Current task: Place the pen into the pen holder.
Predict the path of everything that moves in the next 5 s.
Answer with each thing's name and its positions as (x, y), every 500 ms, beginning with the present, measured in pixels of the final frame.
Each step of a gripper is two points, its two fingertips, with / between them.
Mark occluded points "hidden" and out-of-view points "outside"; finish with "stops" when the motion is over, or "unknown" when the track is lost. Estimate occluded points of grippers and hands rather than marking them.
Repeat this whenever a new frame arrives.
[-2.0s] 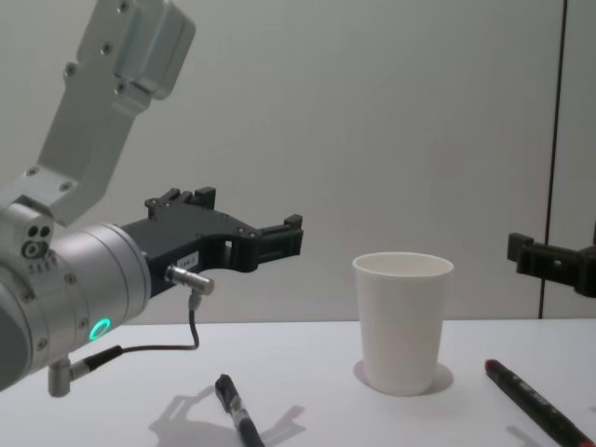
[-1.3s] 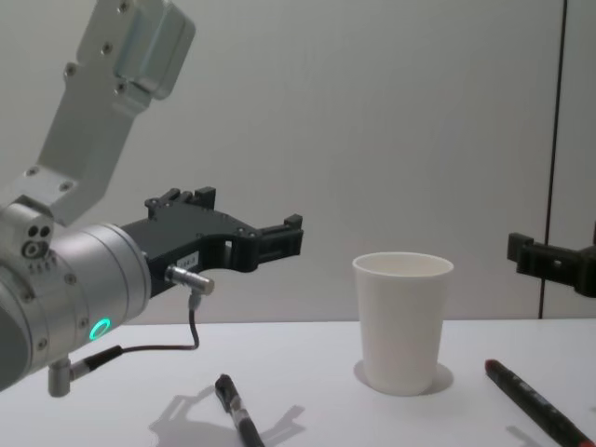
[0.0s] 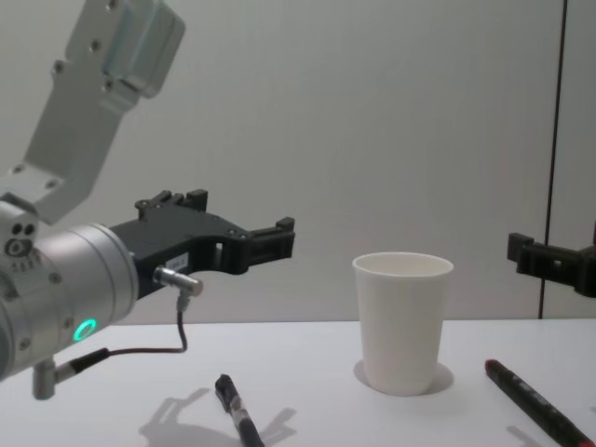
left gripper: (198, 201)/(287, 236) (182, 228)/(271, 261) (165, 254)/(255, 286) (154, 286)/(246, 316) (154, 327)/(249, 351) (156, 355)/(251, 375) (169, 368)/(264, 387) (191, 377)/(277, 394) (210, 386)/(285, 402) (210, 399)/(288, 413) (212, 406)/(289, 419)

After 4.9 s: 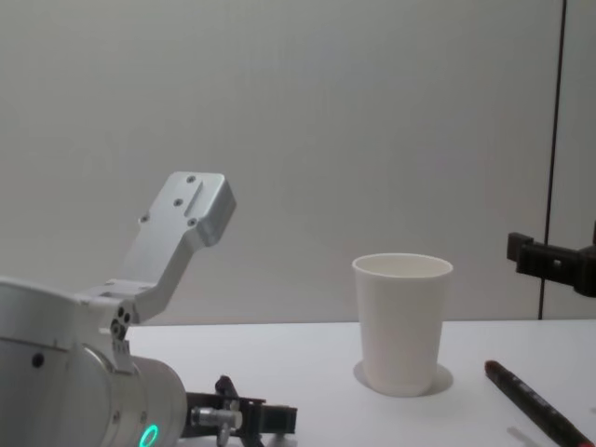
black retractable pen: (240, 415) (240, 415) (240, 415) (240, 415) (241, 413) (241, 407) (227, 382) (197, 337) (204, 306) (251, 285) (331, 257)
left gripper: (211, 405)/(290, 419) (215, 407)/(285, 420) (223, 409)/(281, 421) (234, 410)/(277, 420) (236, 408)/(262, 415) (236, 402)/(253, 407) (222, 377)/(238, 381) (194, 331)/(207, 337) (199, 300)/(212, 305) (241, 279)/(258, 284) (316, 252)/(335, 258)

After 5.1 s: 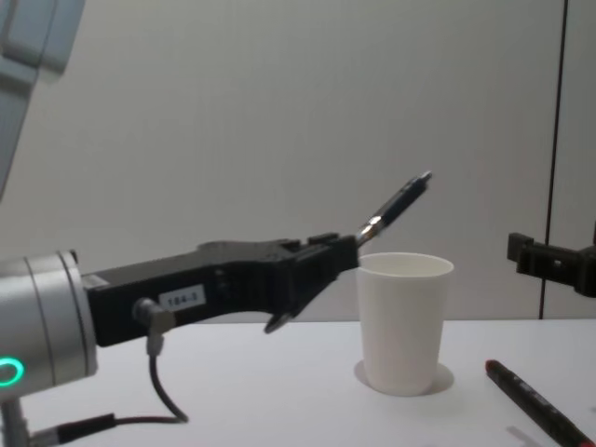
black retractable pen: (348, 251) (396, 237) (407, 235) (416, 233) stops
left gripper: (332, 246)/(351, 252) (378, 232)/(399, 239) (389, 230)/(409, 237) (398, 228)/(419, 235) stops
right gripper: (515, 246)/(594, 232) (515, 246)/(594, 232) (519, 229)/(594, 227) (526, 212)/(594, 223) (545, 193)/(594, 228) (549, 168)/(589, 230) (518, 153)/(556, 230) (488, 139)/(523, 230) (459, 131)/(494, 228) (432, 131)/(470, 222) (426, 146)/(458, 208)

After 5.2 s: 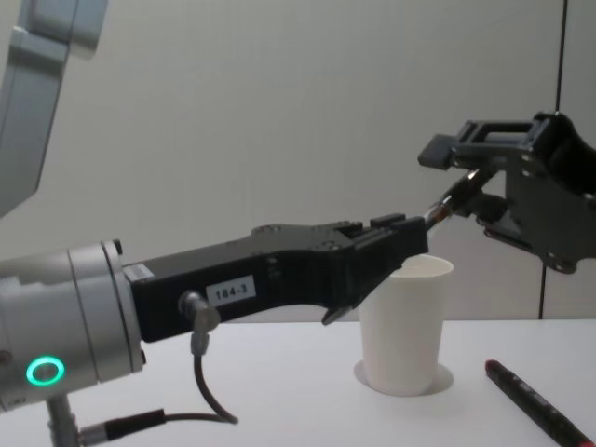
black retractable pen: (418, 232) (420, 236) (422, 238) (424, 237) (453, 231) (518, 220) (505, 181) (492, 142) (467, 143) (428, 194) (410, 266)
left gripper: (399, 227)/(420, 235) (399, 227)/(422, 235) (393, 226)/(434, 237) (378, 225)/(455, 240) (370, 225)/(463, 242) stops
right gripper: (427, 154)/(454, 201) (433, 162)/(449, 194) (436, 168)/(445, 190) (437, 167)/(447, 189) (464, 159)/(474, 181) (525, 145)/(538, 165) (503, 116)/(517, 127) (481, 86)/(496, 89) (450, 93)/(466, 91) (412, 144)/(427, 142) (385, 177)/(409, 175)

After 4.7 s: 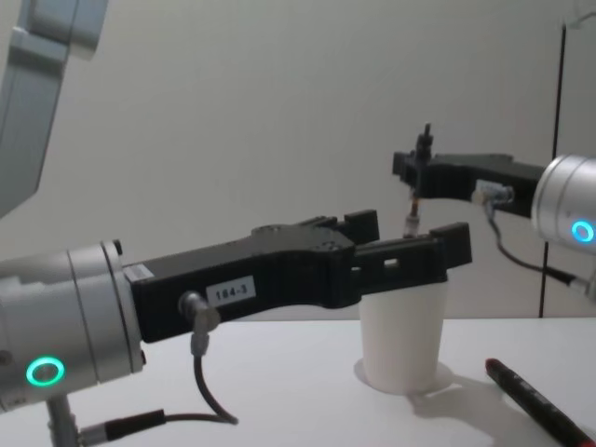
black retractable pen: (413, 214) (407, 300) hidden hidden hidden (417, 305) stops
left gripper: (370, 225)/(463, 242) (370, 225)/(463, 242) (370, 225)/(463, 242) (370, 225)/(463, 242) (365, 227)/(456, 245) (325, 231)/(414, 253) (282, 226)/(369, 252) (238, 212)/(324, 243) (212, 200)/(299, 234) (207, 198)/(295, 233) (207, 198)/(294, 233)
right gripper: (398, 164)/(413, 163) (376, 185)/(407, 183) (358, 192)/(416, 185) (358, 174)/(430, 169) (372, 169)/(446, 165) (424, 200)/(502, 192) (483, 231)/(566, 220) (511, 244)/(593, 231) (515, 246)/(594, 232) (524, 246)/(594, 233) (544, 234)/(594, 225)

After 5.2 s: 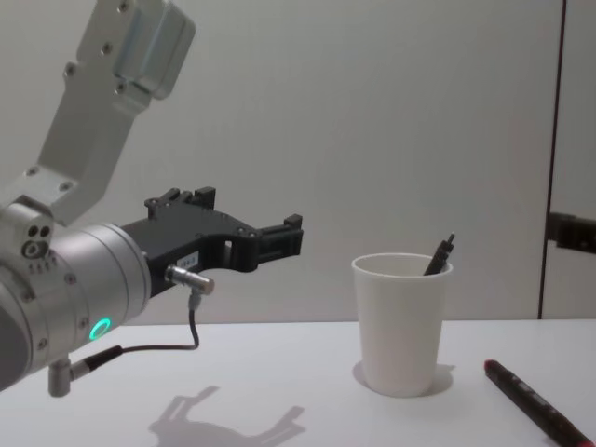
right gripper: (554, 226)/(594, 219) (556, 251)/(594, 244) (559, 277)/(594, 270) (551, 331)/(594, 323) (533, 359)/(594, 352) (514, 374)/(584, 365) (495, 389)/(572, 377) (485, 394)/(561, 382) (484, 397)/(558, 385) (489, 397)/(551, 387) (494, 396)/(545, 388)

